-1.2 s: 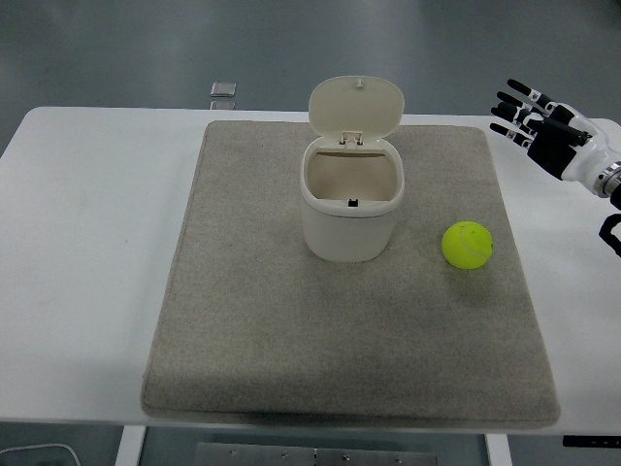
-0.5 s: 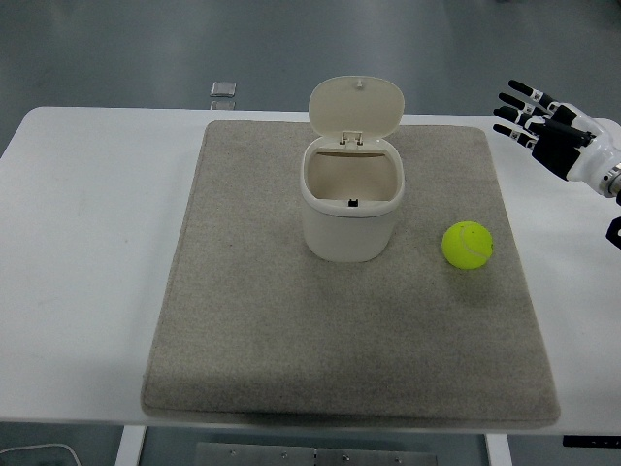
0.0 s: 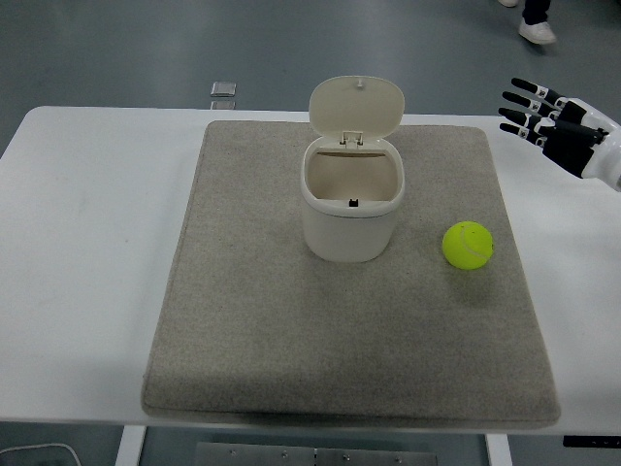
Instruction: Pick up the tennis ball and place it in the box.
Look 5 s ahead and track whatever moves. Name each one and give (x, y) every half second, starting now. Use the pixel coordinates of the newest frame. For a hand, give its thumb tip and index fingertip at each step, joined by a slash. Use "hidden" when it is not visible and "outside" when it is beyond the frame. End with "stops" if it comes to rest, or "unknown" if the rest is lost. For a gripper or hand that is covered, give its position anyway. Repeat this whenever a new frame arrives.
yellow-green tennis ball: (467, 245) (467, 245) (467, 245) (467, 245) (467, 245) (467, 245) (462, 245) (468, 234) (470, 212) (441, 166) (386, 162)
black and white robot hand: (539, 130)/(512, 82) (517, 136)/(523, 91) (513, 184)/(502, 124) (507, 244)/(479, 178) (492, 266)/(462, 205) (479, 269)/(451, 212) (473, 269)/(445, 221) (479, 259)/(451, 210) (481, 237)/(452, 186) (452, 195)/(422, 137) (397, 189)/(368, 132)

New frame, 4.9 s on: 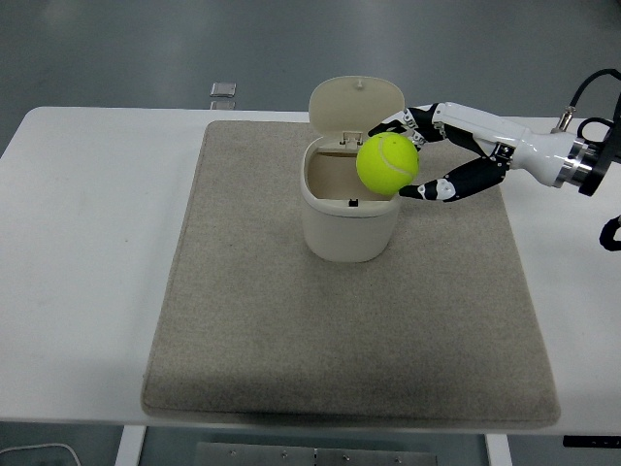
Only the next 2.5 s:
yellow-green tennis ball: (387, 163) (380, 156) (363, 186) (339, 197) (347, 198) (346, 198)
black and white robot hand: (399, 191)/(369, 133) (389, 183)/(365, 127) (398, 195)/(372, 122) (433, 188)/(405, 112) (483, 148)/(468, 86) (513, 138)/(477, 92)

